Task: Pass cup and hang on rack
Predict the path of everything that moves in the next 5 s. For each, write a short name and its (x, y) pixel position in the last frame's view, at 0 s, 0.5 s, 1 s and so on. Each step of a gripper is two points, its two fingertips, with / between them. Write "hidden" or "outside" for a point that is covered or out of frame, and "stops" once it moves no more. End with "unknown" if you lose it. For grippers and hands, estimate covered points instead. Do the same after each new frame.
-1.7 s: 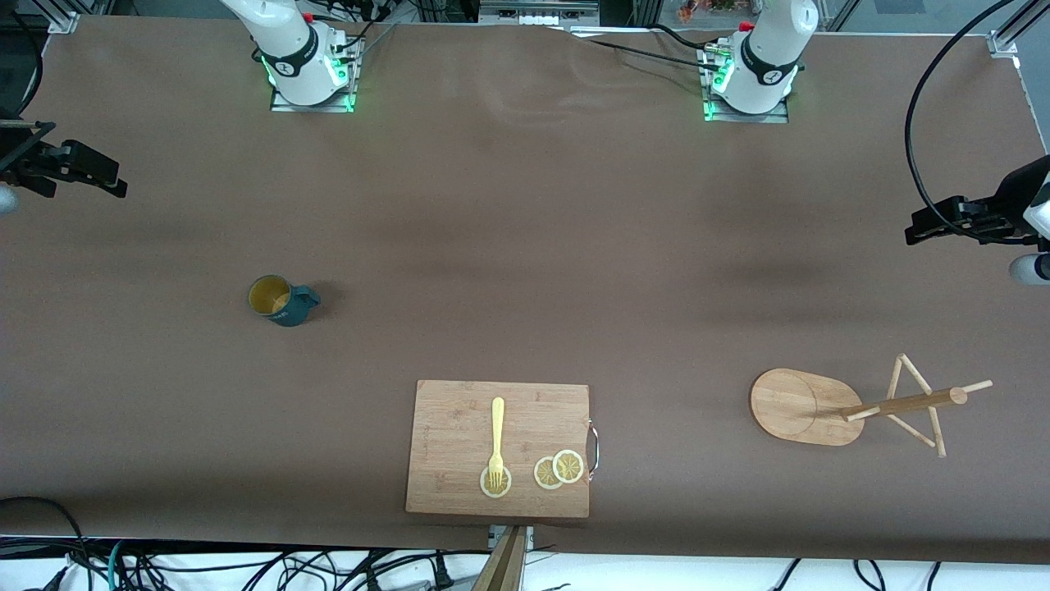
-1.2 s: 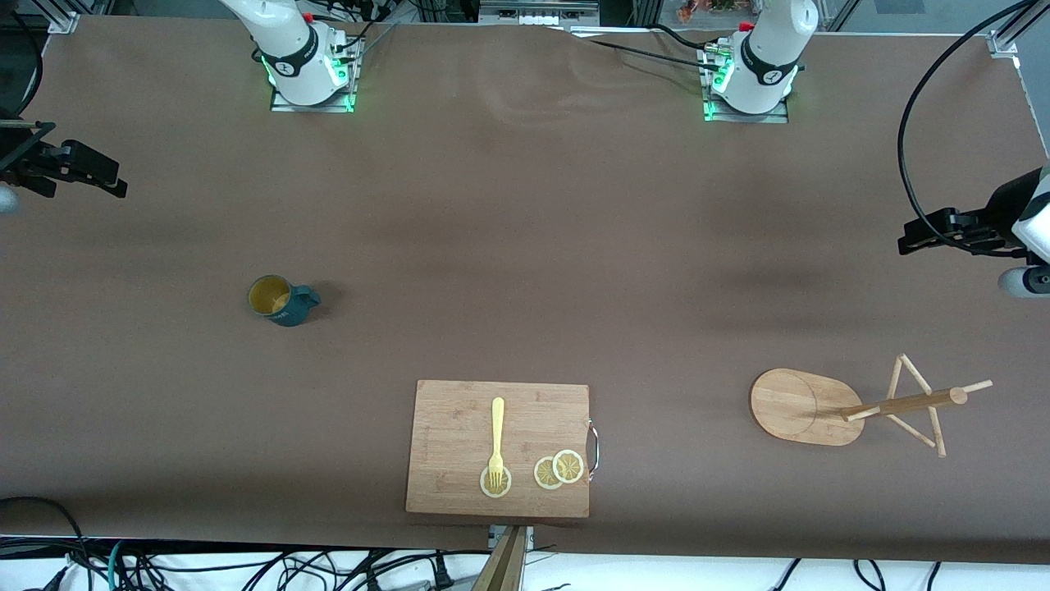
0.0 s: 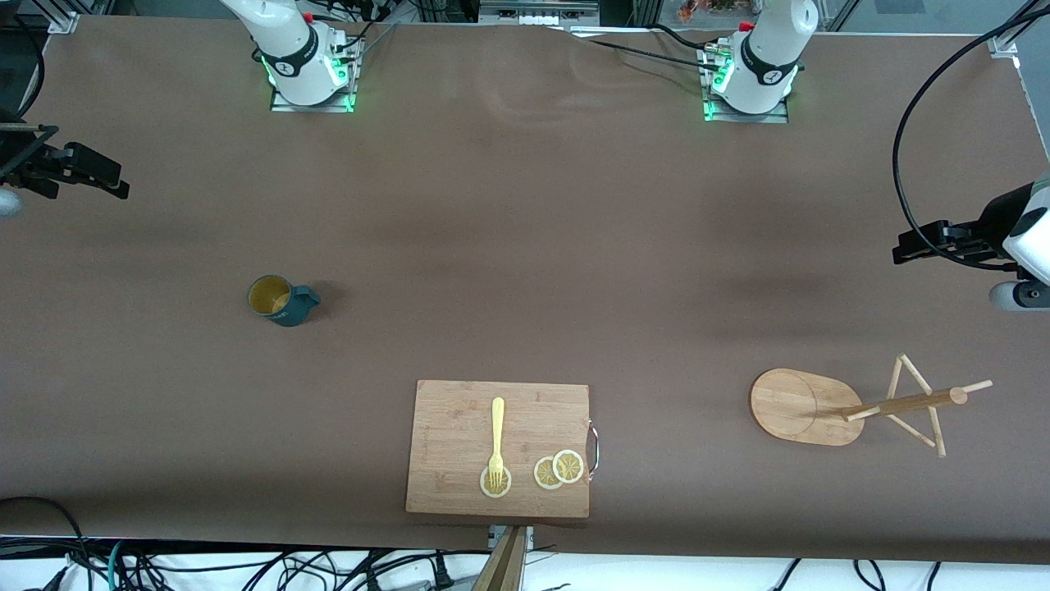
teal mug with yellow interior: (282, 300) (282, 300) (282, 300) (282, 301) (283, 302) (285, 304) (290, 305) (334, 305) (443, 298) (535, 282) (565, 279)
robot's left gripper: (897, 256)/(961, 256) (896, 256)/(961, 256) (898, 256)/(963, 256) (893, 258)/(957, 259) (892, 258)/(956, 259) (891, 258)/(955, 260) (891, 258)/(955, 260) (891, 259)/(955, 260) (889, 253)/(953, 259) (864, 227)/(924, 243) (849, 211)/(894, 249)
robot's right gripper: (58, 192)/(123, 192) (71, 209)/(134, 210) (141, 278)/(197, 276) (206, 297)/(254, 295) (226, 300)/(269, 297) (248, 306)/(265, 305) (251, 310)/(253, 310) (303, 312)/(305, 311) (409, 313)/(411, 312) (506, 292)/(508, 291) (538, 282)/(540, 282)

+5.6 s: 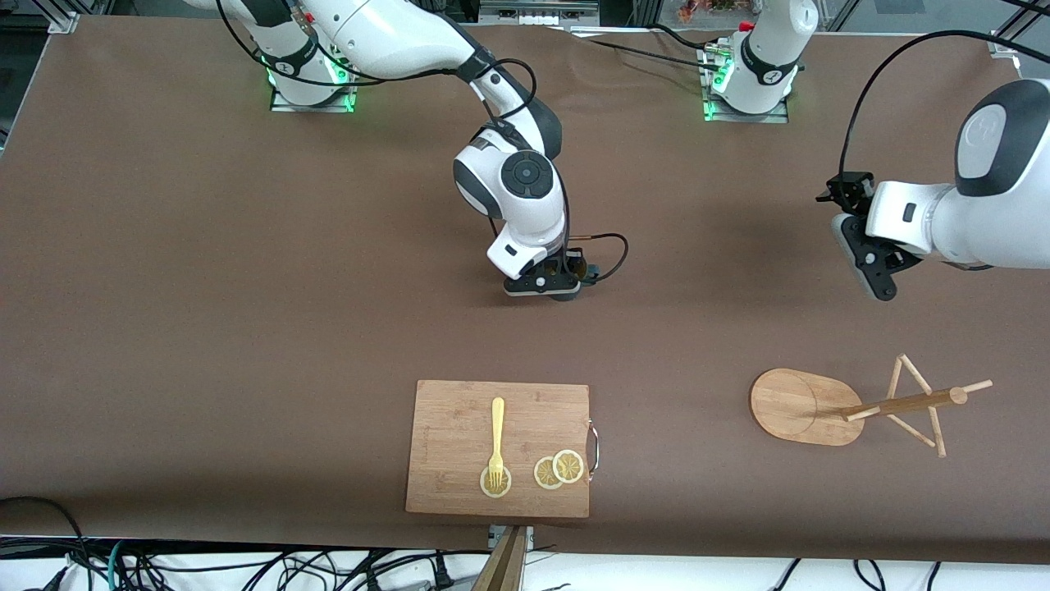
teal mug with yellow interior: (568, 276) (568, 274) (568, 274) (568, 274) (568, 274) (568, 274) (568, 274) (569, 275) (571, 276) (574, 277) (630, 288)
robot's left gripper: (822, 198)/(846, 246) (772, 216)/(782, 265) (722, 226)/(727, 273) (681, 229)/(686, 274) (659, 235)/(664, 278) (627, 239)/(633, 279) (606, 249)/(614, 288) (586, 251)/(594, 291) (579, 254)/(585, 288) (585, 274)/(587, 283) (615, 289)/(619, 299)
robot's right gripper: (534, 280)/(559, 279) (480, 284)/(530, 286) (329, 287)/(390, 292) (126, 275)/(196, 273) (74, 245)/(143, 238) (37, 209)/(106, 204) (71, 215)/(137, 207) (72, 195)/(137, 191) (84, 200)/(148, 196) (85, 204)/(148, 201) (69, 204)/(133, 201)

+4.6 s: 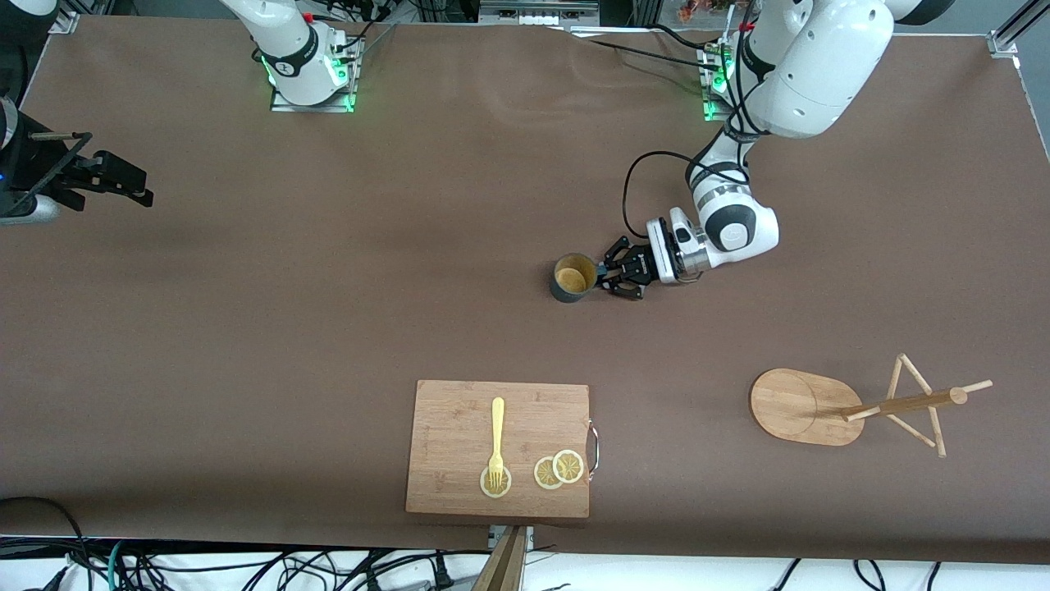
teal mug with yellow interior: (574, 277) (643, 291) (713, 304) (781, 307) (829, 319) (852, 330) (871, 341) (884, 351) (889, 360) stops
robot's left gripper: (588, 277)/(590, 286) (626, 289)/(629, 299) (704, 280)/(703, 287) (783, 269)/(777, 274) (832, 281)/(823, 285) (853, 287)/(842, 290) (870, 301)/(859, 303) (886, 315)/(874, 317) (887, 324)/(874, 326) (914, 316)/(873, 323) (910, 291)/(860, 299)
robot's right gripper: (84, 204)/(147, 201) (66, 204)/(130, 201) (48, 196)/(112, 196) stops

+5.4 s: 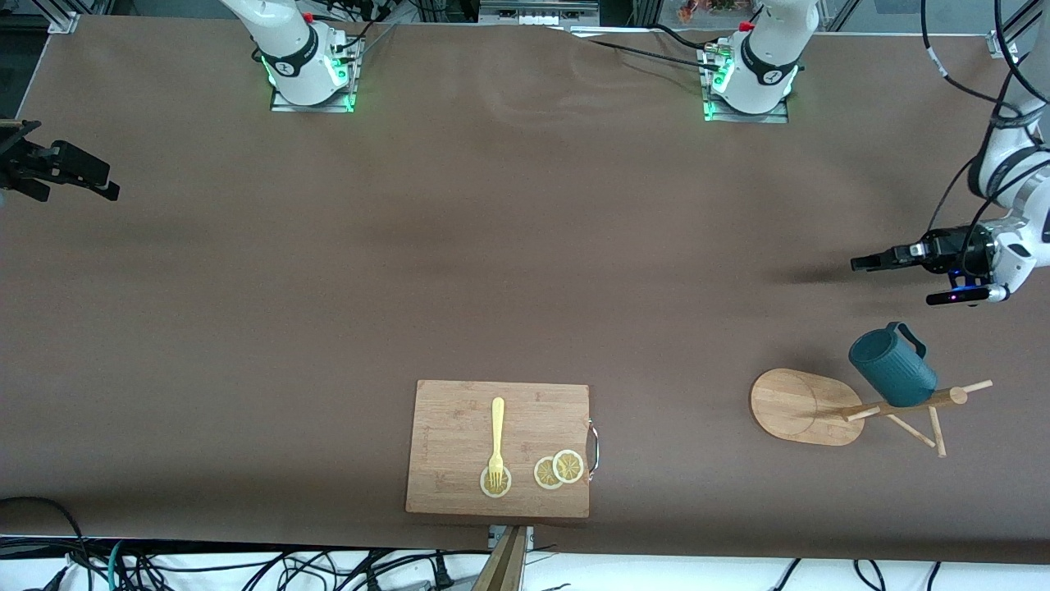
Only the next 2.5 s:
robot's left gripper: (891, 253)/(853, 263) (879, 220)/(874, 235) (869, 230)/(908, 243) (896, 234)/(962, 249) (909, 211)/(978, 217) (890, 198)/(957, 204)

